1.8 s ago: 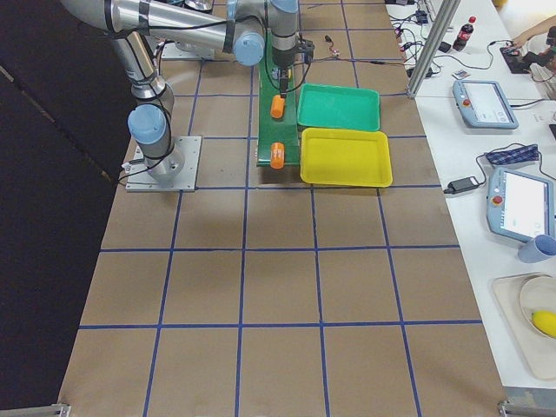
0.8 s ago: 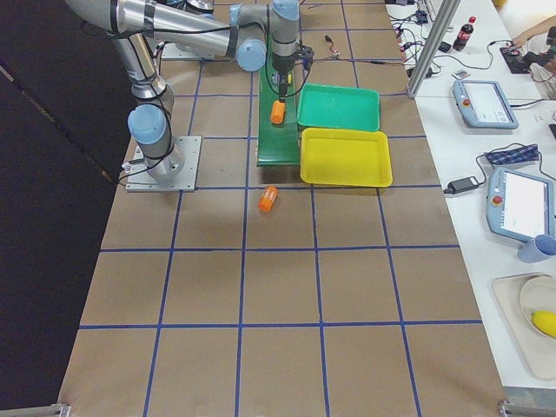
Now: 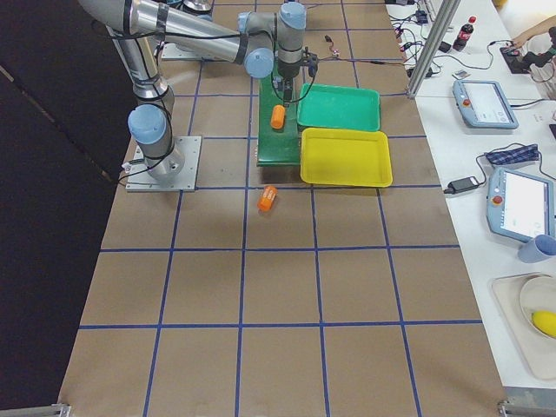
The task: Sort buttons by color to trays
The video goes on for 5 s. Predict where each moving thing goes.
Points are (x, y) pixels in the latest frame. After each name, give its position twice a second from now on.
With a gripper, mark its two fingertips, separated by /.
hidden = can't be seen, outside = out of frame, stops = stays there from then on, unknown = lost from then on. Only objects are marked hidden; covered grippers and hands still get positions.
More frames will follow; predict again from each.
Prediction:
plain orange cylinder: (278, 117) (278, 121) (278, 124) (278, 128) (278, 131) (278, 134) (278, 137) (278, 141) (278, 144) (278, 147) (278, 151)
yellow push button: (282, 83) (282, 86) (282, 89) (282, 92) (283, 95) (283, 98) (283, 101) (283, 104) (283, 106) (287, 110) (302, 130)
robot's left gripper: (291, 1)/(289, 6) (291, 5)/(290, 11) (281, 21)/(281, 27) (276, 27)/(278, 32) (279, 21)/(282, 30) outside/(290, 10) (283, 4)/(282, 13) (279, 13)/(278, 21) (277, 19)/(276, 24) (283, 15)/(282, 19) (294, 13)/(294, 17)
robot's right gripper: (287, 88)/(287, 105) (286, 84)/(287, 102) (286, 87)/(286, 104) (283, 95)/(283, 111) (284, 95)/(285, 111) (285, 94)/(285, 111) (282, 92)/(281, 108) (280, 93)/(280, 109) (279, 100)/(279, 110) (281, 103)/(282, 109) (305, 105)/(305, 111)

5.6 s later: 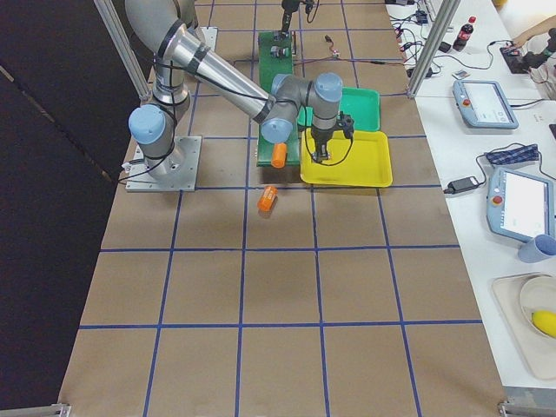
plain orange cylinder: (279, 155) (271, 168) (264, 180) stops
yellow push button: (321, 155) (318, 163) (316, 171) stops
yellow push button: hidden hidden hidden hidden (286, 95) (286, 96) (289, 97) (298, 95) (307, 101) (312, 124) (318, 147)
robot's left gripper: (282, 33)/(281, 37) (283, 29)/(283, 37) (298, 3)/(299, 12) outside outside outside/(295, 4) stops
robot's right gripper: (318, 153)/(319, 160) (321, 161)/(325, 175) (322, 148)/(327, 167) (314, 114)/(318, 132) (295, 89)/(298, 105) (281, 90)/(283, 104) (283, 96)/(285, 105) (296, 93)/(297, 100) (321, 117)/(323, 125) (322, 148)/(325, 158) (323, 144)/(327, 160)

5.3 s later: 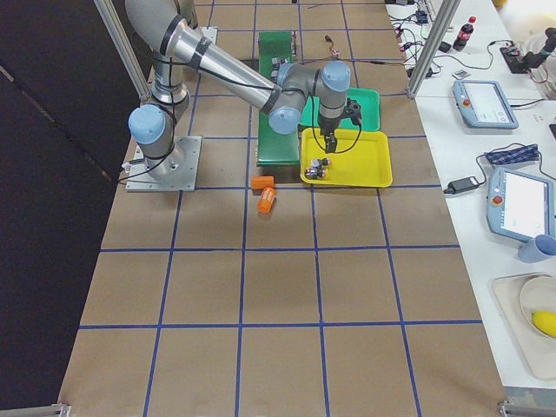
green push button: (281, 76) (281, 79) (281, 82) (281, 84) (282, 85) (283, 85) (285, 86) (301, 98) (318, 110) (327, 116) (327, 116)
green push button: (281, 63) (281, 66) (281, 68) (281, 70) (281, 73) (281, 76) (281, 78) (281, 81) (281, 84) (281, 87) (282, 90)
robot's right gripper: (323, 135)/(328, 152) (321, 114)/(325, 130) (310, 87)/(312, 102) (293, 70)/(292, 84) (282, 79)/(280, 91) (279, 86)/(277, 95) (288, 84)/(287, 91) (317, 81)/(318, 89) (324, 85)/(325, 99) (321, 80)/(321, 95) (299, 74)/(298, 87)

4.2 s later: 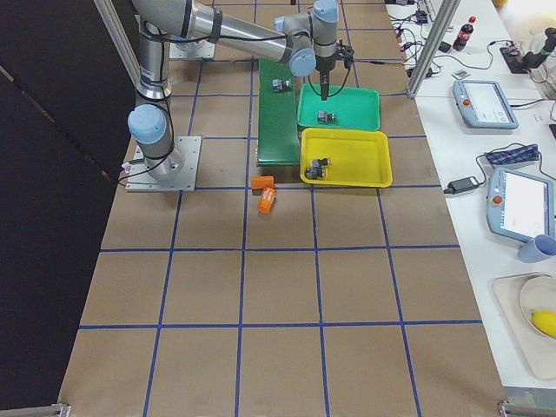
green push button: (281, 85) (281, 88) (282, 90) (282, 92) (297, 86) (318, 79) (325, 90) (331, 99) stops
robot's right gripper: (324, 85)/(324, 99) (313, 73)/(313, 87) (286, 80)/(285, 93) (283, 86)/(282, 98) (289, 84)/(289, 91) (321, 74)/(321, 80) (336, 69)/(337, 77) (336, 67)/(337, 79) (333, 62)/(334, 76) (316, 53)/(318, 68) (305, 55)/(307, 70)

